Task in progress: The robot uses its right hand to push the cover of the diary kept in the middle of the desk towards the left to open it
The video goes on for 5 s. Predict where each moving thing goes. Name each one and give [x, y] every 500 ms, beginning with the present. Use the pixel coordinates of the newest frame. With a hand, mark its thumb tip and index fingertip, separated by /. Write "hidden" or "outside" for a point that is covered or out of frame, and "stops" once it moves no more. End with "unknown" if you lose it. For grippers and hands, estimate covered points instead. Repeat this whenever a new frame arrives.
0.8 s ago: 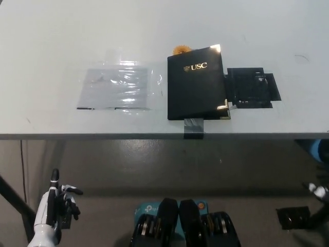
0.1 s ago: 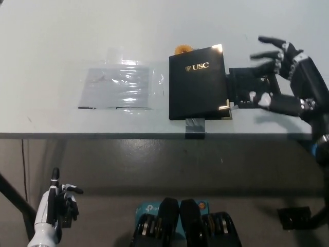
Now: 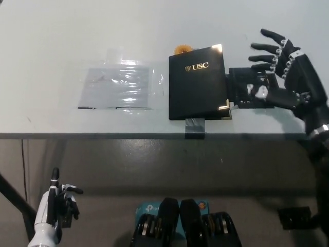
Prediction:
black USC diary: [198, 84] [198, 84] [197, 84] [196, 83] [194, 82] [191, 81] [178, 82] [176, 82] [174, 83] stops
left robot hand: [56, 169]/[82, 192] [57, 170]/[83, 193] [58, 170]/[85, 194] [61, 171]/[88, 194] [66, 171]/[91, 195] [71, 168]/[96, 193] [74, 167]/[96, 195] [82, 166]/[101, 196] [81, 167]/[101, 197] [79, 170]/[100, 198] [79, 172]/[100, 200]
right robot hand: [237, 85]/[262, 31] [235, 89]/[255, 65] [232, 91]/[248, 93] [216, 89]/[234, 90] [191, 85]/[213, 85] [166, 83]/[196, 74] [128, 118]/[158, 81] [134, 139]/[150, 92] [140, 123]/[154, 72] [152, 106]/[169, 51] [210, 113]/[230, 60]

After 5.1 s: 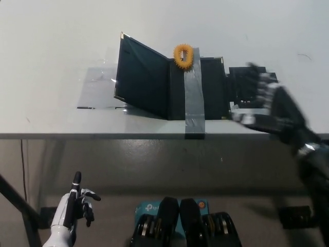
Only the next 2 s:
left robot hand: [78, 172]/[100, 200] [66, 174]/[89, 201] [65, 174]/[88, 200] [66, 174]/[88, 197] [73, 174]/[86, 192]

